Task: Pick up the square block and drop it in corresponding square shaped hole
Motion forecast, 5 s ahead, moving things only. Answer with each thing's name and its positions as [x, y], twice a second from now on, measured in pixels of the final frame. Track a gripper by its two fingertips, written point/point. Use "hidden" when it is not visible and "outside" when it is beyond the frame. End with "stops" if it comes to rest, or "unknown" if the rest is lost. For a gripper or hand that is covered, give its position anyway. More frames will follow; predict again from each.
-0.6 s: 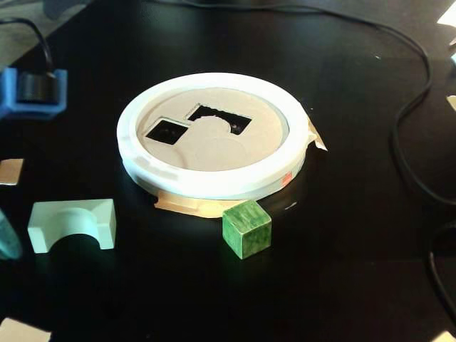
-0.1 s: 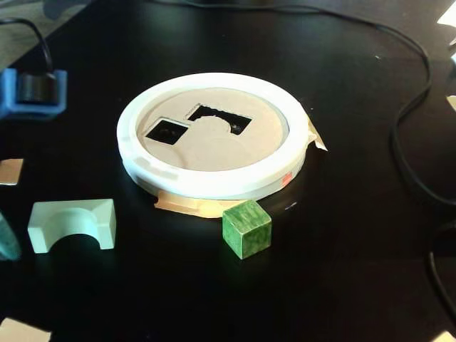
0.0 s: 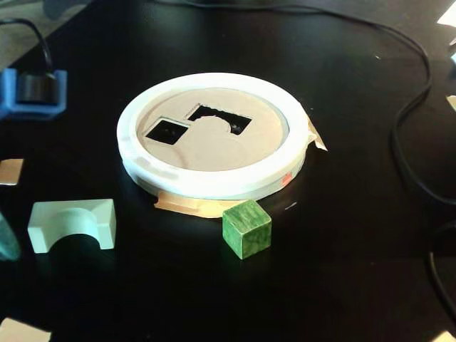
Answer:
green wooden cube: [247, 229] [247, 229] [247, 229] [247, 229] [247, 229] [247, 229] [247, 229] [247, 229] [247, 229] [247, 229] [234, 217]
gripper: [21, 269]/[33, 272] [21, 269]/[34, 272] [21, 269]/[34, 272] [21, 269]/[34, 272] [21, 248]/[29, 241] [47, 140]/[62, 109] [209, 145]/[250, 158] [227, 188]/[269, 214] [216, 208]/[257, 238] [231, 211]/[270, 239] [231, 212]/[248, 223]

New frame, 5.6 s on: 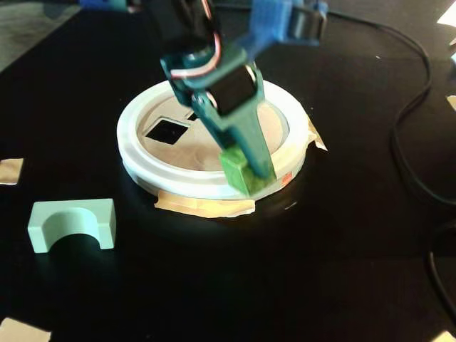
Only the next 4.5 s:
green wooden cube: [247, 168] [201, 122] [173, 101] [170, 116] [167, 125] [166, 129] stops
gripper: [250, 167]/[267, 175] [178, 74]/[199, 77] [168, 116]/[188, 120] [165, 113]/[185, 115] [155, 122]/[189, 127] [161, 90]/[202, 92] [116, 104]/[159, 103] [37, 197]/[56, 178] [40, 247]/[64, 237] [39, 253]/[64, 245]

